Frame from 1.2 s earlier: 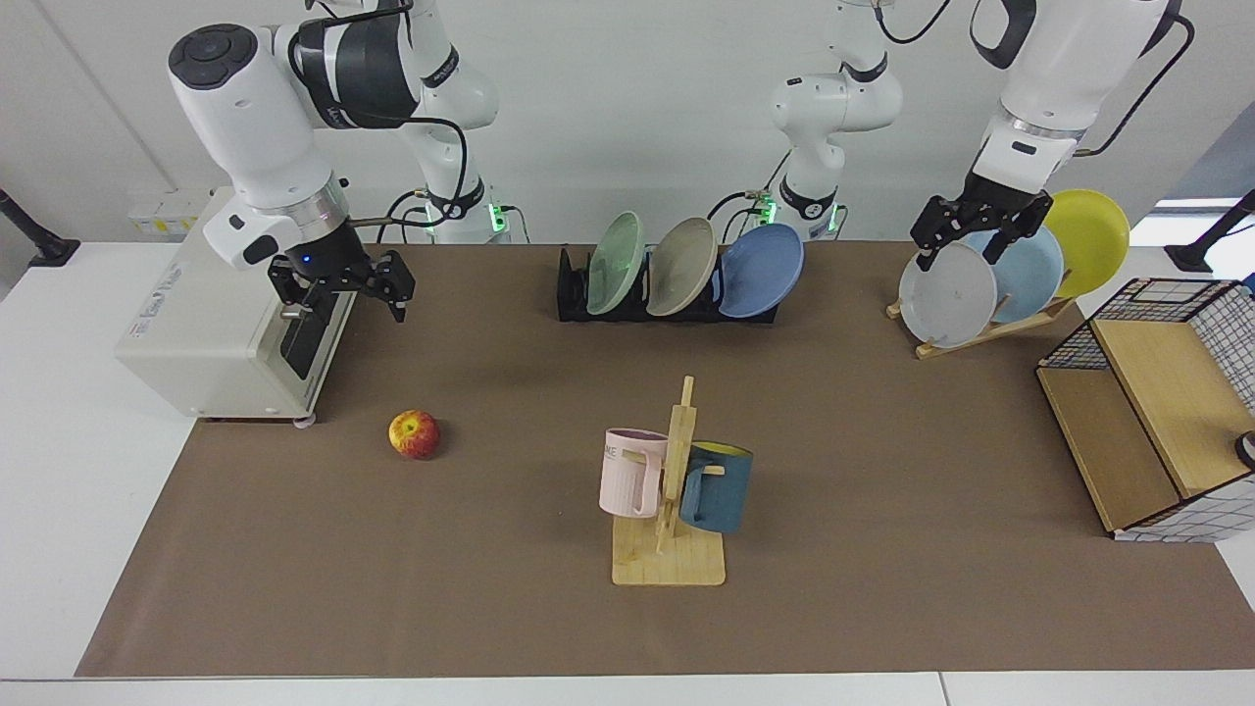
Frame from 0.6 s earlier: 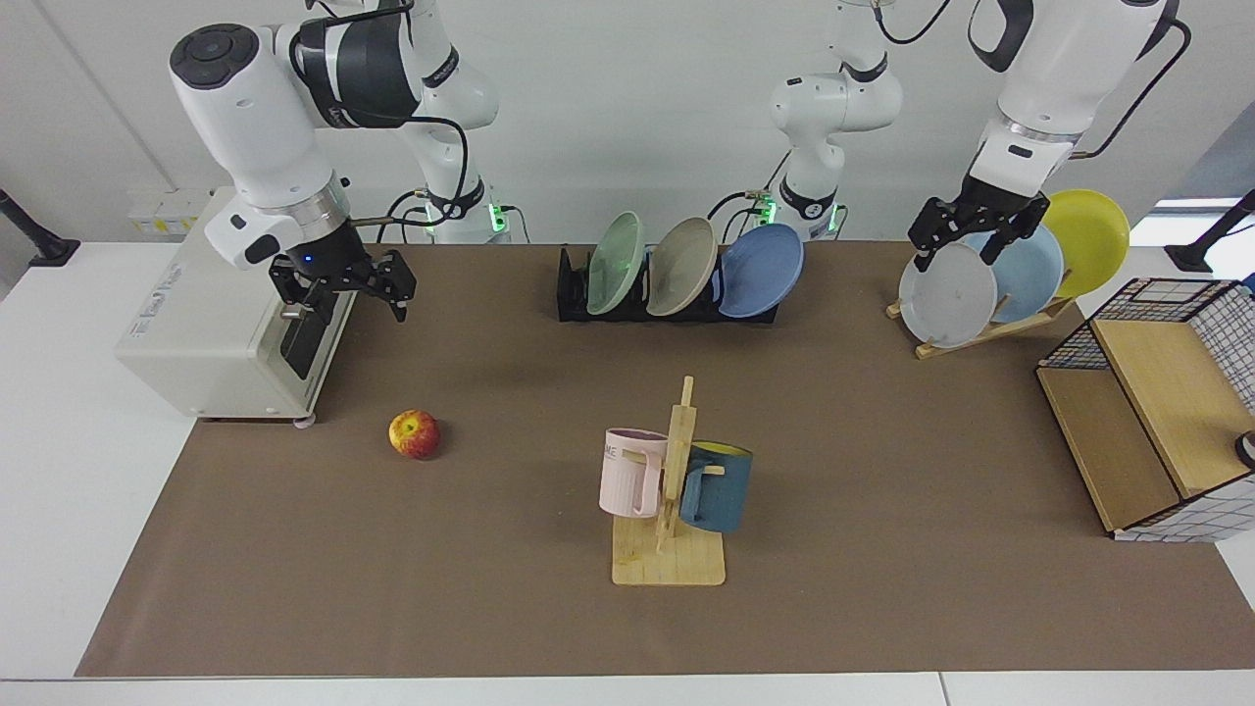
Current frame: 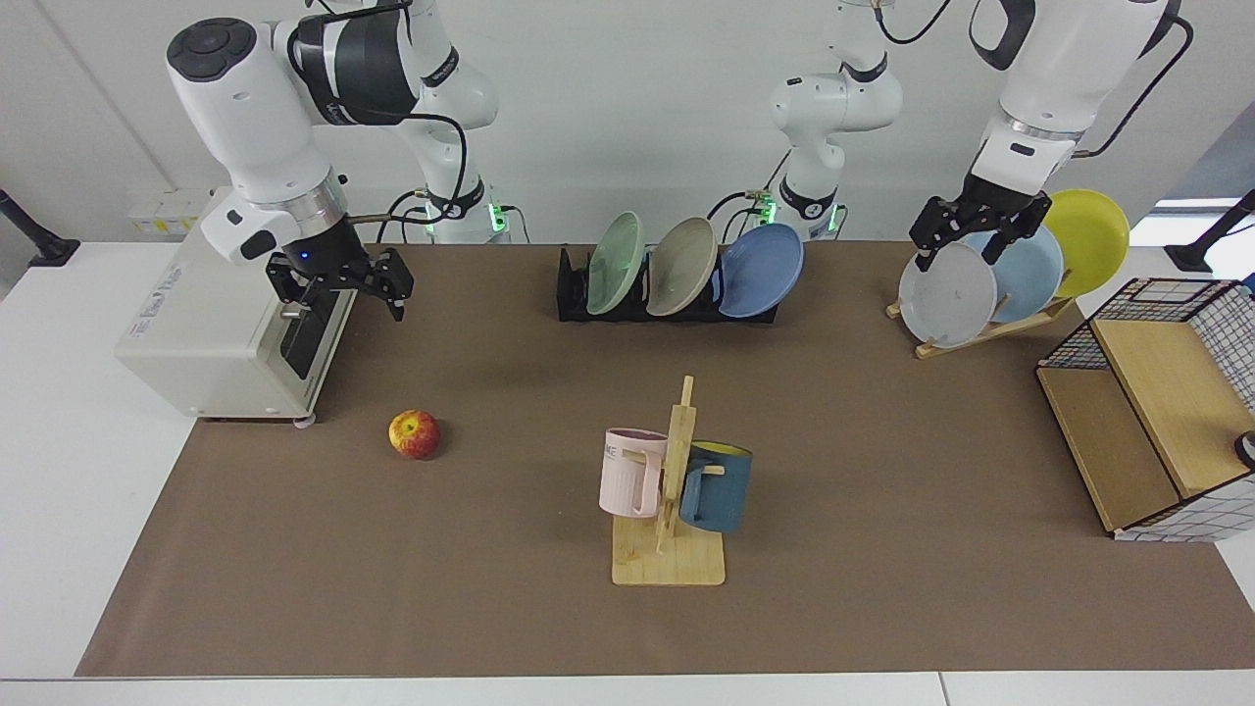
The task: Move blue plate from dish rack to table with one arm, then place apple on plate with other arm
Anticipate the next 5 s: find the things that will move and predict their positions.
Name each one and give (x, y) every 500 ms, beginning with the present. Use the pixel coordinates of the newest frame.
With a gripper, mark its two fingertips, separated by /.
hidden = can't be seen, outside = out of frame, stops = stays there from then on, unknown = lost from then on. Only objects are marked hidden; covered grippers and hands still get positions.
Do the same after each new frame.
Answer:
red-yellow apple: (414, 433) (414, 433) (414, 433) (414, 433) (414, 433) (414, 433) (406, 424) (393, 392) (383, 367) stops
blue plate: (757, 271) (757, 271) (757, 271) (757, 271) (757, 271) (757, 271) (757, 271) (760, 273) (777, 277) (796, 291) (768, 326)
robot's left gripper: (923, 271)/(985, 263) (929, 274)/(991, 266) (935, 260)/(1003, 243) (813, 233)/(869, 210) (797, 247)/(849, 227) (788, 266)/(837, 250) (785, 271)/(825, 260) (798, 271)/(805, 269) (816, 251)/(820, 250) (866, 264)/(870, 263) (824, 311)/(829, 311)
robot's right gripper: (330, 322)/(399, 320) (354, 380)/(418, 378) (375, 422)/(434, 421) (389, 436)/(444, 434) (396, 446)/(446, 444) (399, 447)/(442, 446) (388, 445)/(434, 443) (375, 401)/(424, 399) (363, 381)/(414, 379) stops

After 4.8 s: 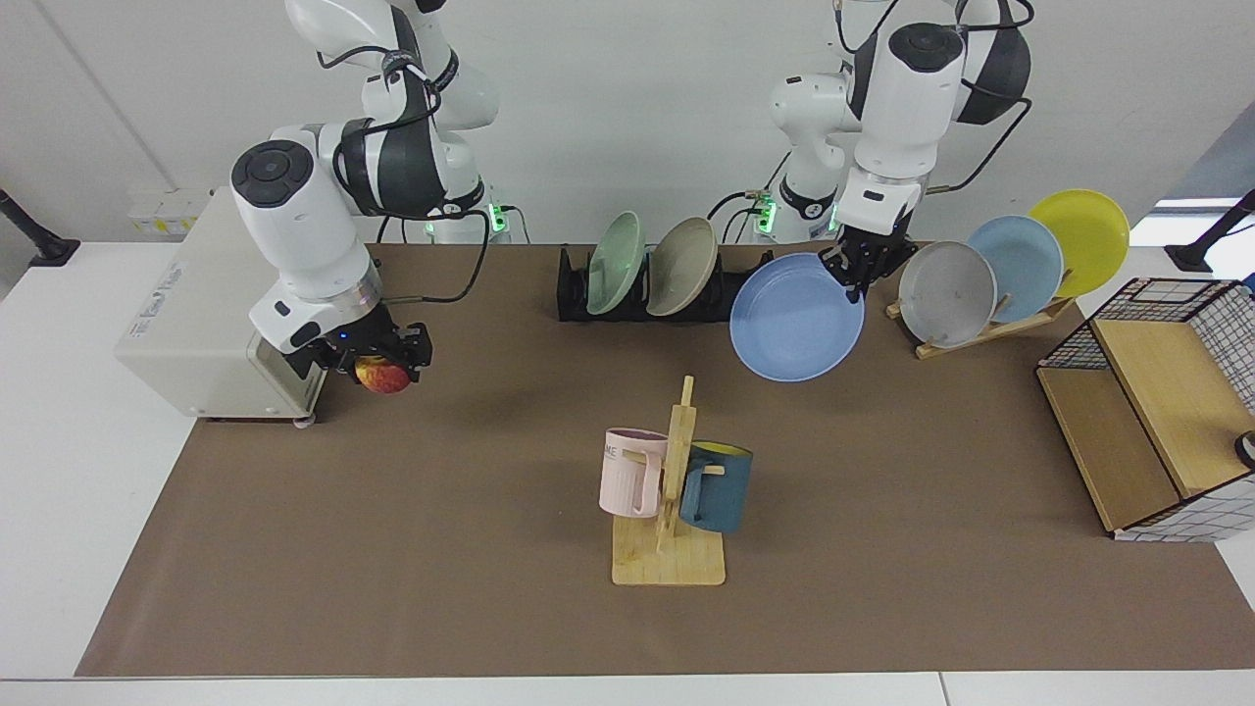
red-yellow apple: (384, 369) (384, 369) (386, 370) (391, 371) (399, 371) (403, 370) (422, 368) (507, 363) (619, 363) (651, 367) (651, 367)
blue plate: (796, 316) (726, 340) (684, 370) (665, 380) (657, 380) stops
robot's left gripper: (850, 304)/(854, 303) (779, 336)/(782, 336) (719, 370)/(723, 370) (716, 376)/(719, 376) (704, 376)/(707, 376) (696, 379)/(713, 378) (728, 381)/(777, 375) (847, 320)/(905, 309) (909, 294)/(970, 287) (921, 264)/(985, 257) (932, 264)/(995, 256)
robot's right gripper: (365, 382)/(416, 380) (365, 382)/(416, 380) (366, 384)/(417, 382) (368, 384)/(419, 382) (379, 383)/(430, 381) (381, 383)/(431, 380) (393, 382)/(443, 378) (484, 373)/(531, 373) (595, 371)/(638, 375) (631, 372)/(670, 380) (621, 372)/(672, 382)

